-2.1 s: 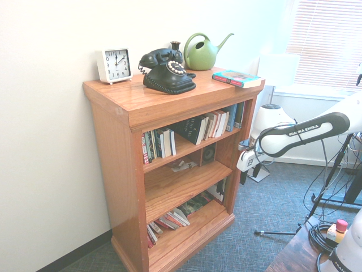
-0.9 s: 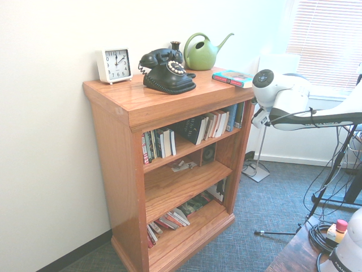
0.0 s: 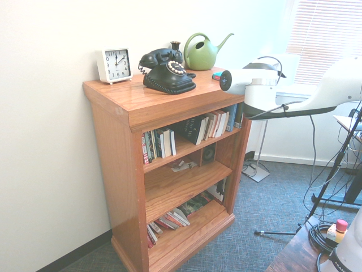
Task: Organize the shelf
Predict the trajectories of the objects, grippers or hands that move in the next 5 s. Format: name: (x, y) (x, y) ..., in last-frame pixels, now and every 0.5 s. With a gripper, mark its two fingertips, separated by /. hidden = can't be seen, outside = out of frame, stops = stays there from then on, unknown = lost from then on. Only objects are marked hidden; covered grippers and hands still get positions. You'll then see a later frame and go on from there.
teal and red book: (236, 79) (236, 79) (236, 79) (236, 79) (236, 79) (236, 79) (236, 79) (241, 73) (249, 65) (248, 81) (245, 105)
gripper: (271, 99)/(284, 77) (265, 96)/(275, 76) (256, 94)/(265, 75) (254, 92)/(263, 73) (252, 90)/(261, 71) (251, 90)/(259, 74) (250, 87)/(255, 77) (255, 81)/(259, 75) (262, 74)/(267, 69) (260, 93)/(265, 88) (256, 118)/(260, 114)

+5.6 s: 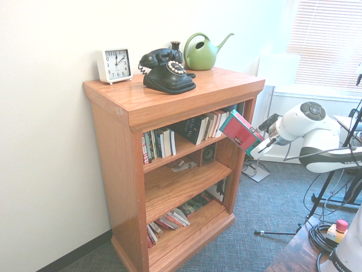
teal and red book: (242, 133) (223, 134) (213, 141) (205, 148) (200, 148) (196, 150) (194, 148) (190, 144) (185, 141) (182, 140) (180, 139)
gripper: (251, 149)/(254, 146) (233, 151)/(237, 148) (224, 157)/(227, 154) (217, 165)/(220, 162) (210, 165)/(214, 162) (205, 165)/(209, 162) (202, 161)/(206, 158) (198, 154)/(202, 152) (191, 148)/(196, 146) (188, 146)/(192, 144) (184, 145)/(191, 142)

